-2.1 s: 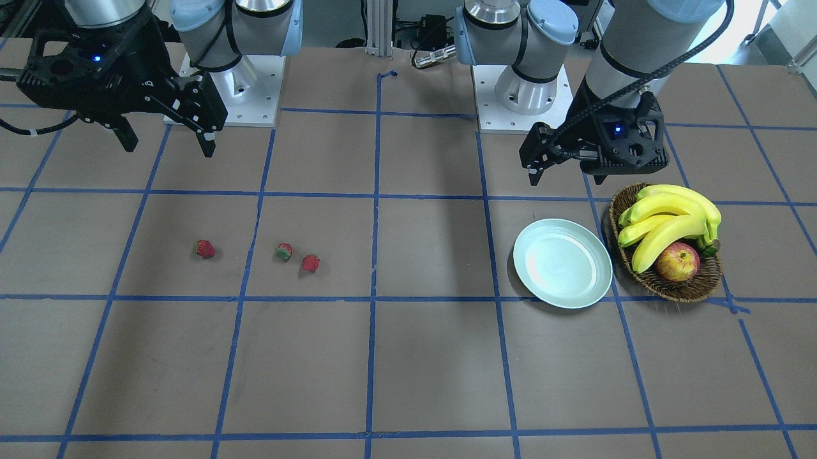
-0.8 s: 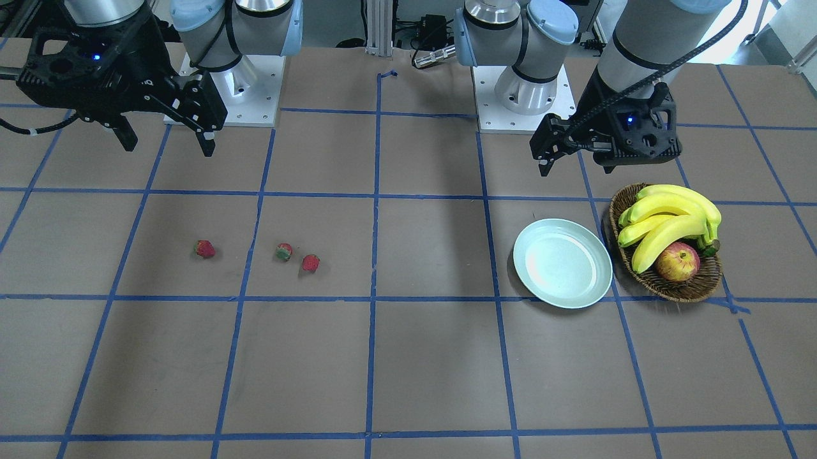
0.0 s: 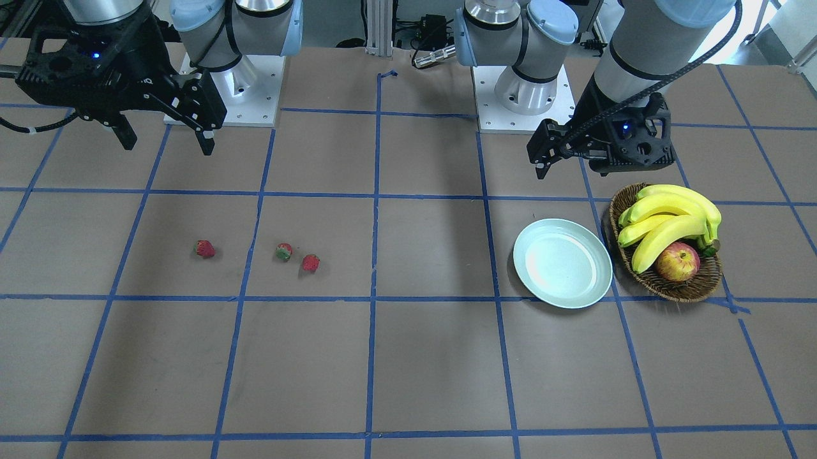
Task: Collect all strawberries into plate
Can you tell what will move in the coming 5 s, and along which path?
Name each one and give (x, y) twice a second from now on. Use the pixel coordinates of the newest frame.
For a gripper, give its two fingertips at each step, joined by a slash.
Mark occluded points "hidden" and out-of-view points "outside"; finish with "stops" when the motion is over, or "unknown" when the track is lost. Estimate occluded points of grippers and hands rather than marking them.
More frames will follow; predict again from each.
red strawberry: (310, 264) (310, 264) (310, 264) (310, 264) (310, 264) (310, 264) (310, 264) (326, 264) (370, 266) (413, 268) (425, 285)
robot's right gripper: (207, 151)/(135, 145) (207, 150)/(135, 145) (204, 154)/(133, 148) (251, 203)/(187, 198) (316, 244)/(264, 240) (329, 267)/(284, 264) (334, 269)/(295, 267) (323, 268)/(308, 268) (355, 270)/(340, 269) (421, 270)/(406, 268) (441, 269)/(416, 264)

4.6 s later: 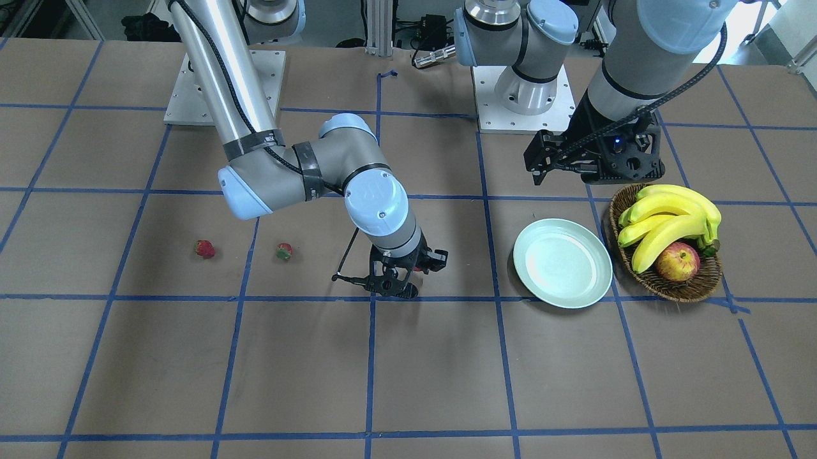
red strawberry: (419, 268) (426, 287) (433, 305) stops
robot's right gripper: (425, 270)/(410, 268) (441, 269)/(415, 263) (403, 263)/(358, 254) (328, 263)/(284, 257) (299, 258)/(260, 255) (293, 255)/(270, 253) (293, 256)/(277, 254) (329, 257)/(314, 255) (403, 265)/(388, 262) (434, 263)/(409, 259) (420, 257)/(375, 251)

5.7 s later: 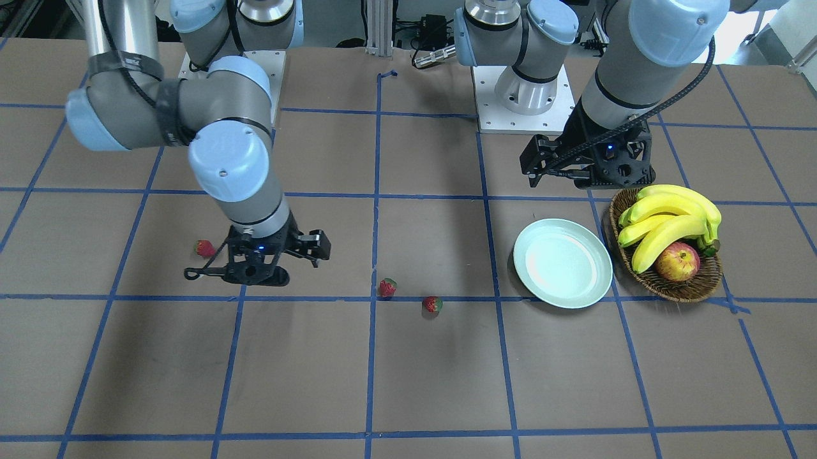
red strawberry: (204, 249) (204, 249) (218, 250) (239, 253) (266, 255) (331, 252) (397, 250) (422, 254) (425, 263) stops
robot's left gripper: (588, 181)/(534, 184) (589, 182)/(535, 185) (589, 183)/(535, 186) (589, 183)/(535, 186) (589, 183)/(534, 186) (589, 183)/(534, 186) (588, 183)/(534, 186) (588, 183)/(533, 186) (588, 183)/(533, 186) (583, 199)/(530, 203) (532, 237)/(482, 241)
robot's right gripper: (286, 260)/(237, 258) (226, 255)/(180, 254) (226, 247)/(187, 247) (219, 249)/(202, 248) (287, 255)/(269, 253) (397, 247)/(380, 245) (429, 248)/(413, 246) (436, 248)/(406, 244) (424, 236)/(385, 232) (357, 197)/(302, 191) (272, 142)/(208, 137)

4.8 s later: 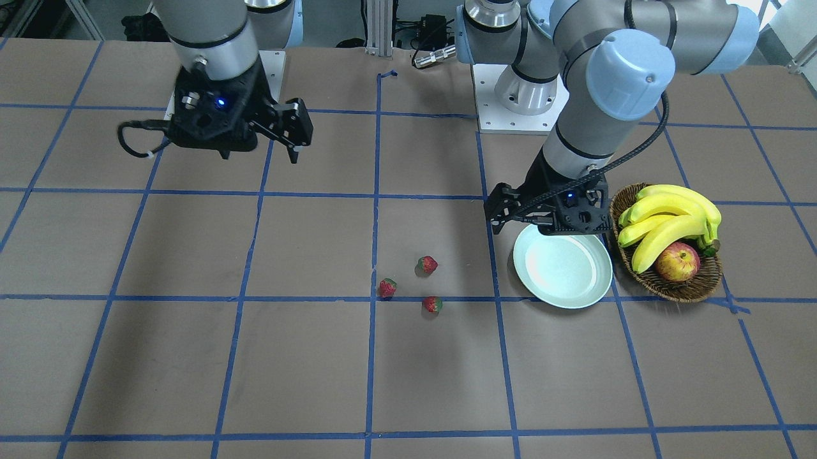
robot's left gripper: (552, 226)/(500, 229) (509, 259)/(460, 264) (484, 279)/(438, 285) (467, 291)/(424, 300) (461, 299)/(422, 307) (447, 304)/(430, 308) (451, 307)/(434, 310) (503, 296)/(485, 297) (570, 262)/(553, 263) (592, 253)/(577, 253) (599, 255)/(574, 255)
robot's right gripper: (298, 162)/(236, 157) (244, 119)/(177, 114) (239, 144)/(171, 140) (233, 153)/(162, 150) (234, 158)/(164, 155) (231, 159)/(161, 157) (234, 164)/(165, 162) stops

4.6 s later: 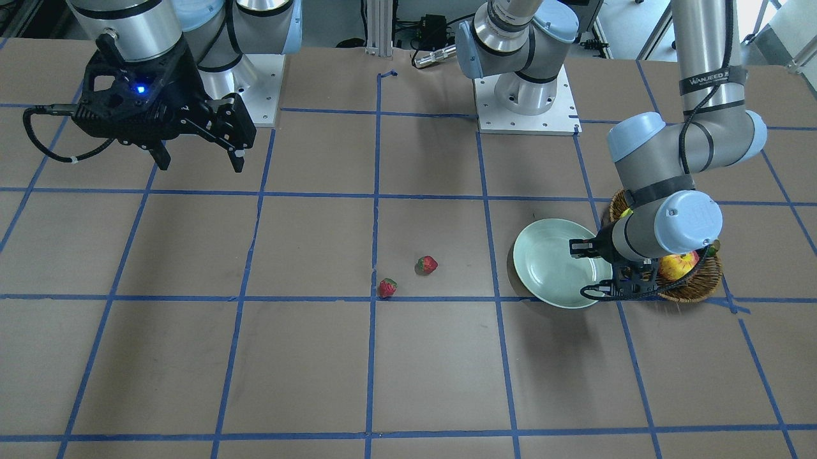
red strawberry: (426, 265) (426, 265) (426, 265) (426, 265) (426, 265) (426, 265) (426, 265) hidden hidden (577, 281) (577, 278)
robot's left gripper: (593, 253)/(577, 253) (601, 255)/(573, 256) (572, 260)/(528, 264) (484, 255)/(440, 257) (456, 263)/(413, 259) (449, 267)/(408, 260) (437, 266)/(417, 262) (446, 273)/(427, 270) (533, 285)/(512, 285) (588, 278)/(567, 279) (598, 268)/(554, 270)

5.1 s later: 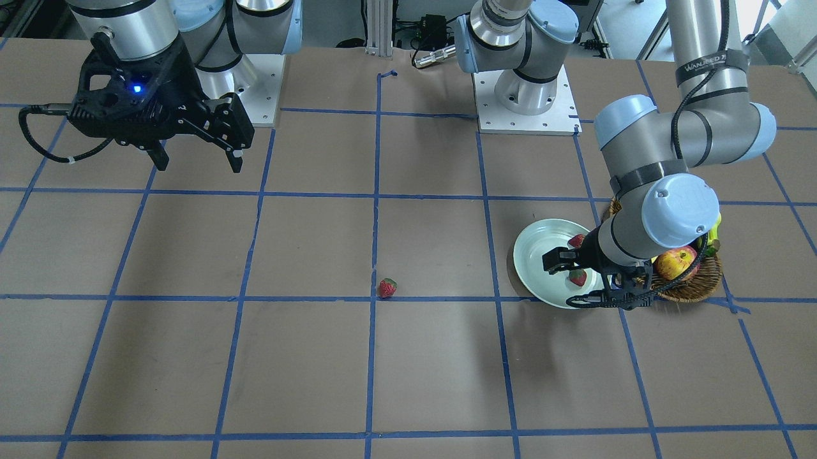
red strawberry: (577, 277) (585, 277) (593, 277) stops
robot's left gripper: (597, 267)/(551, 269) (528, 272)/(481, 272) (454, 279)/(407, 273) (420, 292)/(374, 283) (410, 293)/(369, 283) (401, 293)/(377, 287) (403, 297)/(387, 293) (509, 296)/(492, 296) (579, 267)/(563, 270) (566, 252)/(551, 255) (573, 248)/(548, 254)

